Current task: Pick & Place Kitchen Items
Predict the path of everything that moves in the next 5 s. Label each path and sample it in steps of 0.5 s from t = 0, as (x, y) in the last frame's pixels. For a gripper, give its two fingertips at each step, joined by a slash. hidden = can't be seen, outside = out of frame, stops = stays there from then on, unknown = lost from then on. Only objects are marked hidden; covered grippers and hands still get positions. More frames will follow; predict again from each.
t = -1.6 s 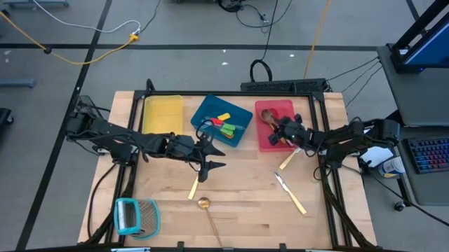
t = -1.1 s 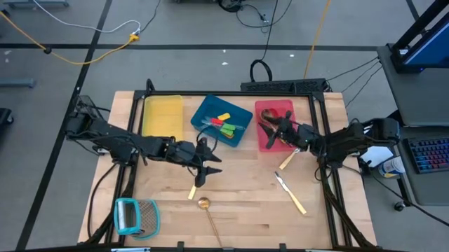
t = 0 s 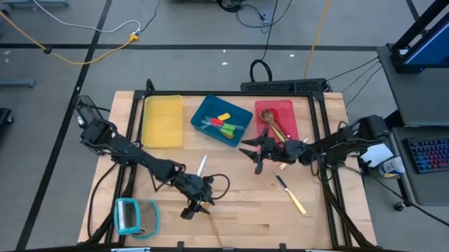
robot's left gripper: (214, 206)/(210, 214) (219, 197)/(215, 205) (224, 194)/(220, 202) (226, 194)/(223, 203) (214, 213)/(208, 220) (212, 216)/(209, 220) (213, 212)/(212, 213) (217, 184)/(217, 184) (228, 167)/(227, 167) stops
robot's right gripper: (239, 147)/(241, 141) (228, 164)/(229, 158) (231, 188)/(231, 181) (234, 190)/(234, 183) (233, 187)/(234, 180) (232, 185)/(233, 178) (232, 182)/(233, 176) (233, 185)/(234, 178) (232, 170)/(234, 164) (233, 165)/(235, 159) (233, 167)/(233, 166)

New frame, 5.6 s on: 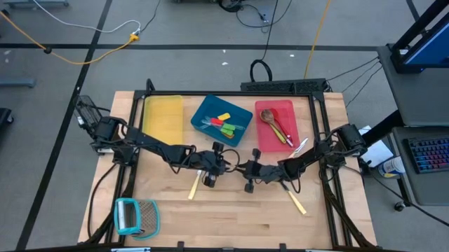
gold metal spoon: hidden (227, 160) (243, 136) (266, 120) (275, 121) (275, 124) stops
robot's left gripper: (230, 165)/(229, 169) (232, 162)/(231, 170) (232, 169)/(231, 177) (231, 172)/(230, 179) (231, 172)/(230, 179) (232, 170)/(231, 177) (231, 170)/(230, 177) (218, 172)/(219, 180) (197, 174)/(200, 180) stops
robot's right gripper: (234, 167)/(235, 166) (236, 162)/(237, 161) (249, 139)/(250, 138) (270, 127)/(271, 126) (274, 126)/(274, 125) (274, 128)/(275, 128) (270, 131)/(273, 128) (264, 128)/(269, 124) (251, 141)/(254, 137) (253, 151)/(254, 146) (259, 148)/(261, 143)

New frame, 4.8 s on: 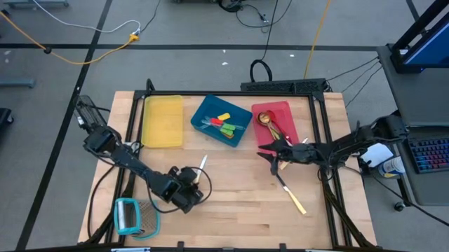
cream-handled knife: (197, 178) (197, 178) (197, 178) (197, 177) (197, 177) hidden hidden hidden hidden hidden (161, 122)
robot's left gripper: (194, 179)/(199, 183) (195, 176)/(200, 181) (195, 177)/(200, 181) (196, 178)/(198, 179) (196, 174)/(197, 175) (185, 146)/(187, 147) (171, 124)/(172, 124) (161, 119)/(163, 120) (163, 120)/(165, 121) (163, 121)/(165, 121) (159, 125)/(161, 125)
robot's right gripper: (257, 152)/(258, 147) (260, 148)/(262, 143) (260, 152)/(262, 147) (262, 166)/(262, 160) stops

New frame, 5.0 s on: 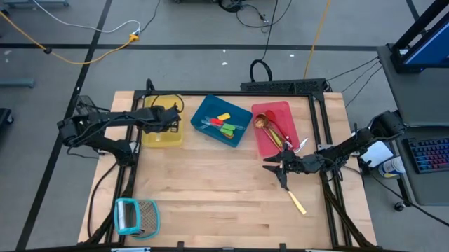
cream-handled knife: (290, 194) (290, 194) (290, 194) (290, 194) (290, 194) (290, 194) (290, 194) (290, 194) (290, 194) (290, 194) (280, 192)
robot's left gripper: (159, 125)/(161, 125) (158, 125)/(162, 125) (159, 124)/(163, 125) (164, 123)/(167, 124) (178, 116)/(181, 117) (200, 138)/(201, 141) (204, 145)/(205, 148) (204, 148)/(205, 151) (204, 141)/(205, 144) (203, 135)/(205, 138) (203, 135)/(204, 138)
robot's right gripper: (263, 166)/(263, 161) (263, 166)/(263, 161) (263, 166)/(263, 161) (263, 165)/(263, 159) (263, 161)/(264, 156) (260, 174)/(259, 168) (247, 182)/(248, 175) (270, 194)/(272, 189) (291, 197)/(294, 193) (292, 195)/(294, 192) (285, 193)/(286, 192)

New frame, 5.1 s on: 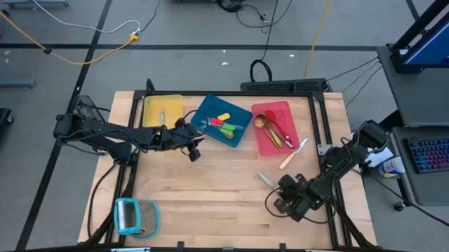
cream-handled knife: (278, 191) (251, 186) (231, 171) (228, 166) (225, 167) (207, 169) (203, 170) (203, 170) (200, 170) (204, 162) (203, 166)
robot's left gripper: (203, 135)/(205, 138) (207, 143)/(208, 147) (209, 159)/(209, 163) (210, 162)/(210, 167) stops
robot's right gripper: (280, 192)/(281, 190) (253, 188)/(253, 187) (232, 172)/(233, 169) (227, 166)/(227, 164) (225, 167)/(225, 164) (210, 169)/(210, 166) (206, 169)/(205, 167) (206, 169)/(205, 167) (205, 170)/(204, 168) (206, 162)/(206, 159) (207, 168)/(206, 165)

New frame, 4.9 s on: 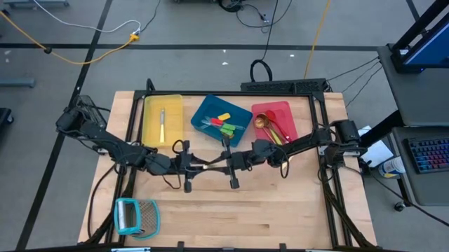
cream-handled knife: (203, 167) (203, 165) (205, 167) (218, 178) (219, 182) (219, 182) (219, 183) (220, 183) (220, 183) (222, 183) (224, 179)
robot's left gripper: (211, 163)/(211, 168) (211, 165)/(211, 170) (213, 159)/(214, 163) (214, 162)/(214, 166) (209, 163)/(210, 167) (211, 163)/(210, 168) (213, 162)/(212, 166) (215, 163)/(214, 168) (217, 166)/(214, 177) (213, 171)/(210, 180) (211, 175)/(210, 177)
robot's right gripper: (207, 167)/(206, 164) (207, 167)/(207, 164) (207, 166)/(206, 164) (205, 158)/(205, 158) (212, 165)/(212, 163) (222, 168)/(223, 161) (223, 166)/(224, 160) (219, 166)/(220, 160) (217, 168)/(218, 162) (216, 168)/(217, 162) (218, 173)/(219, 167)

